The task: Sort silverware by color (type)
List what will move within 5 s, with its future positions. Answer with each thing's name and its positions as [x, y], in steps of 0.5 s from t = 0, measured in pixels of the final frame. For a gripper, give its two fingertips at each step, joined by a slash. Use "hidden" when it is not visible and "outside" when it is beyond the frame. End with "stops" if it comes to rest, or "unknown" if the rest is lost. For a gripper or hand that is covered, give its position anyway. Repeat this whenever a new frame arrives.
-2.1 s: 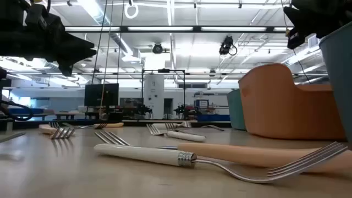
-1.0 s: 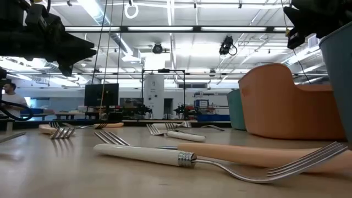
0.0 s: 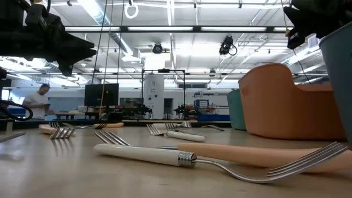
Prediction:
orange plastic caddy: [294, 103] [294, 103] [294, 103] [294, 103] [294, 103] [294, 103] [294, 103] [294, 103] [294, 101] [294, 98] [293, 96]
robot's left gripper: [96, 53]/[94, 46] [96, 52]/[94, 45] [96, 52]/[94, 44] [97, 53]/[96, 45] [97, 50]/[96, 42] [96, 45]/[96, 36] [90, 9]/[90, 2] outside [102, 16]/[104, 11] [108, 27]/[110, 23] [114, 38]/[117, 35]
robot's right gripper: [291, 3]/[283, 10] [291, 3]/[283, 10] [291, 3]/[283, 10] outside/[278, 8] outside/[281, 4] [284, 8]/[282, 17] outside [206, 10]/[209, 15] [175, 34]/[177, 39] [169, 65]/[172, 69] [161, 82]/[163, 85]

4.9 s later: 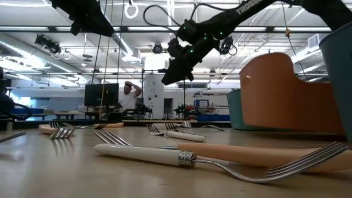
peach-handled fork: [56, 131] [56, 131] [56, 131] [56, 131] [56, 131] [56, 131] [60, 131] [44, 132] [40, 133] [42, 133] [46, 133]
orange plastic caddy: [294, 96] [292, 98] [289, 103] stops
robot's left gripper: [113, 36]/[115, 33] [116, 51]/[119, 49] [98, 65]/[98, 62] [77, 81]/[72, 77] [54, 108]/[42, 105] [53, 127]/[41, 128] [58, 127]/[47, 129] [47, 127]/[36, 127] [52, 126]/[38, 125] [56, 129]/[40, 129] [57, 128]/[39, 128]
robot's right gripper: [162, 82]/[165, 84] [152, 51]/[154, 56] [187, 31]/[190, 35] [201, 20]/[204, 23] [205, 25]/[207, 27] [206, 25]/[208, 28] [207, 27]/[209, 29] [208, 28]/[210, 30] stops

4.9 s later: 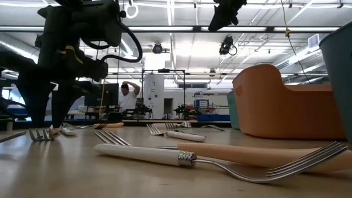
peach-handled fork: [46, 133] [47, 133] [47, 133] [53, 132] [85, 103] [146, 66] [184, 37] [190, 26] [192, 27] [213, 34] [244, 55]
robot's left gripper: [56, 128]/[38, 128] [62, 130]/[39, 130] [60, 139]/[36, 139] [52, 141]/[47, 142] [72, 106]/[67, 106] [155, 68]/[155, 68] [193, 23]/[194, 22] [193, 21]/[194, 20] [193, 22]/[194, 20] [193, 19]/[197, 17] [169, 52]/[171, 53]
robot's right gripper: [209, 29]/[211, 31] [209, 29]/[211, 31] [209, 29]/[211, 31] [209, 29]/[211, 31] [208, 27]/[210, 30] [216, 5]/[218, 8] outside/[218, 2] [193, 8]/[196, 12] [194, 12]/[194, 13] [208, 18]/[208, 18] [242, 48]/[242, 49]

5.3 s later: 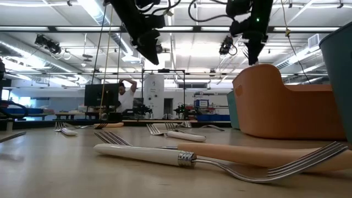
white-handled fork: [171, 125] [171, 125] [171, 125] [171, 125] [171, 124] [168, 116] [170, 99] [189, 42] [200, 5] [198, 2] [199, 2]
robot's left gripper: [156, 64]/[158, 64] [160, 64]/[162, 64] [166, 94]/[168, 94] [165, 113]/[168, 112] [159, 126]/[162, 125] [157, 131]/[159, 131] [158, 103]/[159, 103] [188, 44]/[189, 43] [200, 8]/[200, 6] [200, 1]/outside [200, 1]/outside
robot's right gripper: [250, 66]/[251, 66] [251, 67]/[253, 67] [238, 50]/[241, 52] [237, 48]/[240, 50] [237, 48]/[240, 50] [237, 48]/[240, 50] [236, 47]/[239, 49] [209, 25]/[211, 29] [207, 4]/[209, 8] outside outside

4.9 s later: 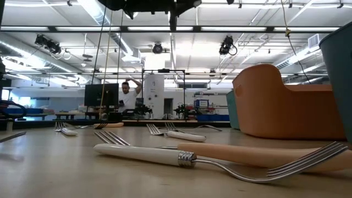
white-handled fork: [198, 2] [204, 2] [275, 19] [304, 51] hidden hidden hidden hidden hidden hidden hidden
robot's left gripper: [200, 1]/outside [200, 1]/outside [192, 29]/[192, 22] [179, 53]/[180, 48] [173, 58]/[175, 52] [168, 61]/[170, 55] [150, 72]/[153, 68] [99, 101]/[107, 100] [62, 120]/[74, 122] [57, 130]/[70, 131] [56, 136]/[64, 136]
robot's right gripper: outside outside [268, 21]/[268, 22] [303, 55]/[302, 57] [299, 64]/[297, 67] [290, 67]/[288, 69] [267, 70]/[267, 71] [262, 70]/[262, 71] [259, 69]/[259, 70] stops

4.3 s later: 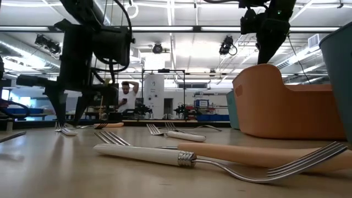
white-handled fork: [67, 131] [68, 127] [69, 123] [92, 104] [152, 57] [180, 33] [184, 27] [190, 18] [195, 11] [200, 14] hidden
robot's left gripper: [62, 126]/[75, 127] [55, 136]/[68, 137] [66, 134]/[67, 134] [102, 110]/[102, 110] [169, 48]/[170, 48] [186, 24]/[187, 24] [192, 16]/[192, 16] [196, 7]/[196, 7] [200, 2]/[200, 2] [200, 2]/[200, 2] [198, 8]/[200, 3]
robot's right gripper: [259, 69]/[259, 70] [259, 69]/[259, 70] [258, 69]/[258, 70] [243, 63]/[245, 65] [209, 26]/[211, 33] [198, 13]/[201, 18] [196, 6]/[199, 12] outside/[207, 2] outside outside outside

